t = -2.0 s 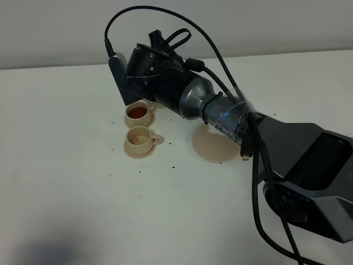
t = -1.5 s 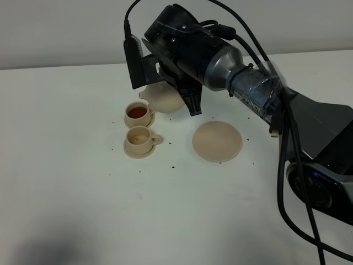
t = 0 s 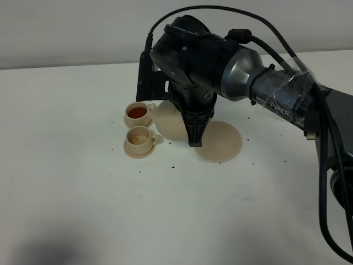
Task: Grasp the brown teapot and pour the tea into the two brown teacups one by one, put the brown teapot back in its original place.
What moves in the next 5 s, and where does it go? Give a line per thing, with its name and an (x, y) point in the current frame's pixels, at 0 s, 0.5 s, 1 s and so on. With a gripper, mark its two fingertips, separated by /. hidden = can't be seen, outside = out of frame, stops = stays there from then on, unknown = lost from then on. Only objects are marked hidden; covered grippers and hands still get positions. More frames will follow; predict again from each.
brown teapot: (174, 120) (175, 124) (176, 129) (179, 126) (173, 113) hidden (172, 112) (172, 110) (173, 115) (171, 114) (170, 112)
black robot gripper: (197, 126)/(199, 121) (197, 132)/(200, 127) (197, 139)/(201, 133) (200, 134)/(203, 129) (195, 118)/(195, 112) (192, 114)/(191, 109) (191, 110)/(190, 105) (191, 105)/(190, 99) (192, 109)/(190, 104) (191, 106)/(188, 101) (189, 103)/(186, 97)

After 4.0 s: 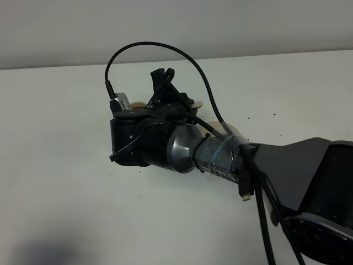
brown teapot: (173, 115) (171, 114) (170, 112) (168, 111) (168, 109) (169, 107) (168, 106) (167, 105) (165, 104) (163, 104) (160, 105)
black robot gripper: (192, 109)/(190, 104) (191, 106)/(188, 101) (189, 103)/(186, 97) (187, 100)/(184, 95) (187, 98)/(184, 92) (187, 96)/(184, 90) (186, 94)/(183, 89) (185, 93)/(182, 88) (184, 93)/(181, 88) (181, 93)/(178, 88) (178, 94)/(174, 89)

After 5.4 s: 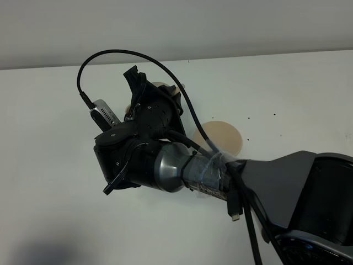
brown teapot: (159, 105) (159, 105) (159, 105) (159, 102) (159, 101) (161, 104) (164, 109) (177, 115) (190, 120) (183, 130) (211, 110)
black robot gripper: (176, 94)/(173, 89) (176, 94)/(173, 89) (176, 94)/(173, 89) (176, 91)/(172, 87) (176, 90)/(172, 86) (178, 93)/(174, 88) (183, 100)/(180, 95) (199, 113)/(198, 107) (215, 125)/(216, 120) (210, 135)/(211, 129) (235, 118)/(238, 113)

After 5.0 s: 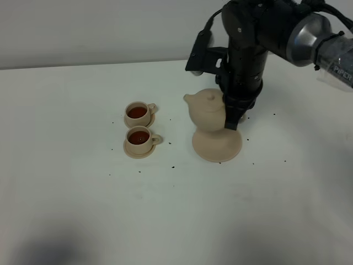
brown teapot: (211, 110) (220, 120) (224, 129) (224, 132) (221, 131) (221, 132) (221, 132) (219, 137) stops
black robot gripper: (235, 118)/(238, 113) (240, 131)/(243, 126) (242, 142)/(246, 137) (242, 145)/(246, 140) (239, 145)/(243, 140) (239, 146)/(244, 141) (239, 146)/(243, 141) (236, 150)/(241, 144) (234, 151)/(243, 142) (233, 140)/(245, 129) (245, 70)/(254, 62)

